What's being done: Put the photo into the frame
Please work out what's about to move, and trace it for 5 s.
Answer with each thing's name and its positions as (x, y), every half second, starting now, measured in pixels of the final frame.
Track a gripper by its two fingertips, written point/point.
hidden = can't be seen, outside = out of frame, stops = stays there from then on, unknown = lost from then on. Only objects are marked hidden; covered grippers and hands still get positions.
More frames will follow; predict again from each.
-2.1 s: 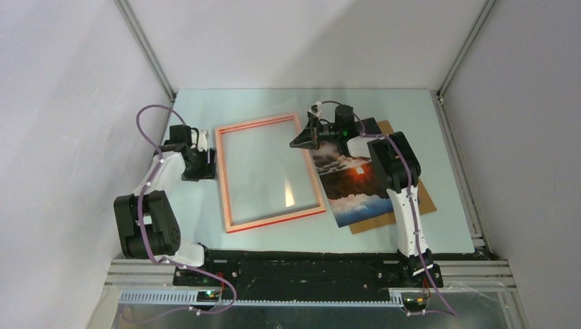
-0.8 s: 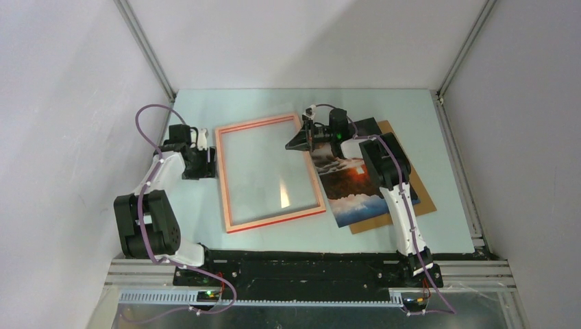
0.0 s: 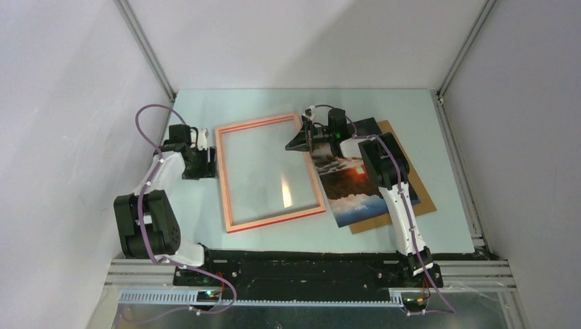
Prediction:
robot's left gripper: (199, 178)/(217, 177) (199, 178)/(217, 177) (199, 178)/(217, 177) (200, 178)/(217, 177) (201, 179)/(219, 177) (209, 184)/(225, 182) (220, 188)/(226, 186) stops

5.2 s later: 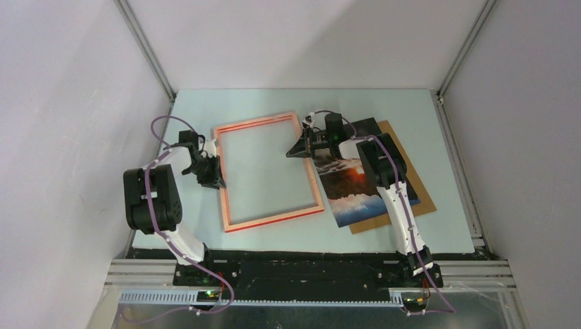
robot's left gripper: (222, 187)/(225, 187) (222, 187)/(225, 187) (222, 187)/(226, 187) (222, 188)/(227, 187) (214, 181)/(231, 179) (229, 159)/(248, 162) (246, 163)/(264, 167) (255, 161)/(273, 165) (263, 165)/(280, 168) stops

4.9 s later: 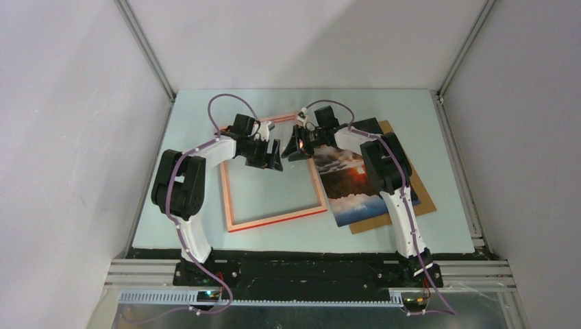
robot's left gripper: (266, 167)/(282, 169) (266, 168)/(282, 170) (266, 168)/(282, 170) (266, 168)/(282, 170) (265, 168)/(282, 170) (258, 159)/(277, 164) (235, 155)/(257, 163) (212, 160)/(236, 164) (204, 164)/(229, 167) (203, 168)/(227, 172) (234, 152)/(256, 159)
robot's right gripper: (283, 156)/(289, 159) (286, 153)/(294, 156) (293, 149)/(302, 153) (300, 143)/(309, 146) (304, 143)/(313, 145) (309, 154)/(320, 151) (313, 175)/(324, 171) (309, 184)/(319, 179) (305, 194)/(313, 188) (298, 198)/(307, 191) (335, 164)/(350, 158)

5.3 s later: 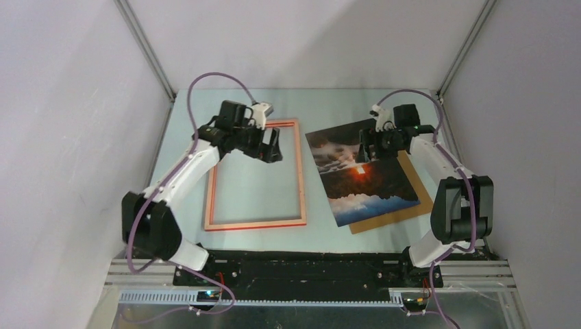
sunset photo: (360, 170) (360, 170) (360, 170) (360, 170) (361, 170) (361, 171) (359, 169) (357, 168) (355, 167) (354, 166) (345, 158)
robot's left gripper: (262, 150)/(282, 158) (305, 166)/(324, 167) (311, 176)/(331, 175) (316, 177)/(336, 176) (321, 181)/(339, 177) (321, 178)/(336, 173) (320, 176)/(334, 170) (324, 173)/(336, 166) (323, 169)/(334, 164) (325, 168)/(328, 166) (318, 163)/(318, 163)
robot's right gripper: (357, 161)/(374, 157) (380, 160)/(398, 161) (385, 164)/(403, 166) (385, 162)/(402, 164) (384, 160)/(400, 163) (386, 158)/(400, 163) (385, 158)/(398, 164) (382, 159)/(395, 164) (382, 159)/(395, 164) (382, 159)/(395, 164) (373, 156)/(390, 159)

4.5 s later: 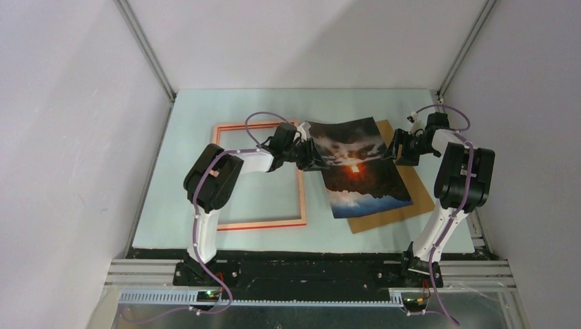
sunset photo: (355, 166) (345, 158) (335, 150) (308, 141) (282, 133) (272, 133) (266, 132) (265, 132) (264, 131) (251, 123) (263, 137)
robot's left gripper: (325, 168)/(328, 166) (318, 164)/(318, 164) (308, 143)/(308, 143) (276, 122)/(276, 122) (263, 116)/(263, 116) (261, 119)/(261, 119) (261, 123)/(261, 123) (260, 125)/(261, 124) (246, 127)/(262, 111) (199, 103)/(218, 89) (178, 109)/(204, 102)
robot's right gripper: (382, 159)/(395, 164) (374, 157)/(391, 160) (346, 148)/(366, 140) (301, 125)/(321, 109) (274, 145)/(292, 126) (270, 153)/(285, 134) (274, 151)/(283, 139) (279, 144)/(279, 144) (280, 142)/(280, 142) (277, 124)/(277, 124) (282, 130)/(282, 130)

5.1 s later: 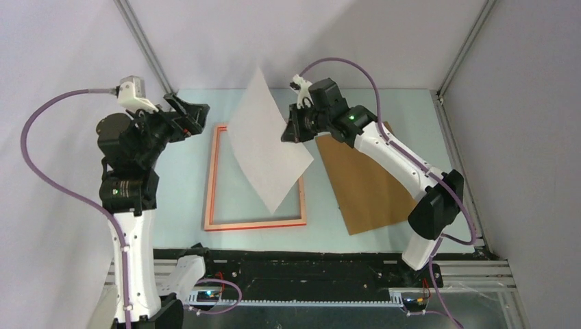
sunset photo: (268, 142) (281, 157) (274, 164) (267, 172) (262, 175) (260, 173) (260, 171) (264, 167) stops
robot's left gripper: (181, 111)/(207, 104) (192, 117)/(215, 109) (196, 125)/(219, 117) (199, 132)/(222, 125) (200, 139)/(223, 132) (200, 141)/(223, 134) (199, 143)/(222, 135) (200, 157)/(224, 151) (207, 176)/(225, 171) (212, 182)/(221, 179) (222, 188)/(229, 184)
robot's right gripper: (283, 138)/(283, 138) (301, 150)/(301, 150) (309, 161)/(309, 161) (308, 173)/(308, 173) (291, 185)/(291, 185) (288, 177)/(288, 177) (289, 175)/(289, 175) (292, 172)/(292, 172) stops

